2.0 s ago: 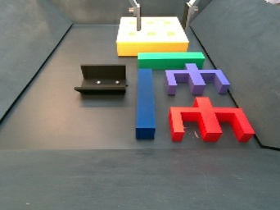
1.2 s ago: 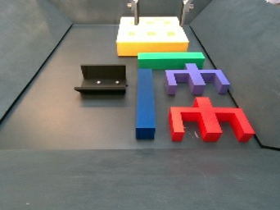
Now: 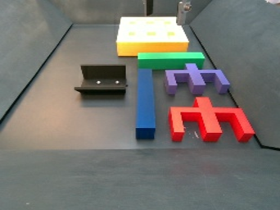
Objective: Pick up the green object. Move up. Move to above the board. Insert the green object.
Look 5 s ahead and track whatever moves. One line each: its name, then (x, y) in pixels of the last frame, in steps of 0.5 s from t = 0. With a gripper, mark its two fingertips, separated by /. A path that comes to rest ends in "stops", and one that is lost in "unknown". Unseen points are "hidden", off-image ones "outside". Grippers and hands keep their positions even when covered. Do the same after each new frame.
gripper: (148, 14)/(178, 23) (155, 16)/(178, 27) (167, 24)/(183, 37) (169, 26)/(178, 40) (167, 37)/(172, 51) (167, 43)/(172, 57) (168, 49)/(173, 64) (169, 53)/(174, 68) (170, 56)/(175, 70) (171, 59)/(173, 66) (170, 57)/(172, 64)

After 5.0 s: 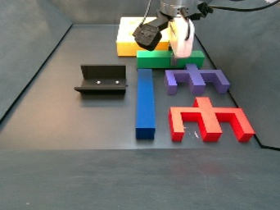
gripper: (170, 57)/(172, 64) (169, 56)/(172, 62) (170, 53)/(172, 60) (174, 23)/(178, 28) outside outside outside outside outside outside outside

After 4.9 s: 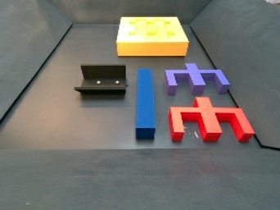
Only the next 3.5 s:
green rectangular bar: hidden (154, 0) (160, 7) (158, 15) (159, 20) (161, 23) (162, 26) (162, 26)
gripper: outside outside (151, 4)/(162, 5) (149, 15)/(159, 15) (151, 19)/(162, 19) (154, 23)/(164, 22) (155, 24)/(165, 24) (155, 25)/(165, 25)

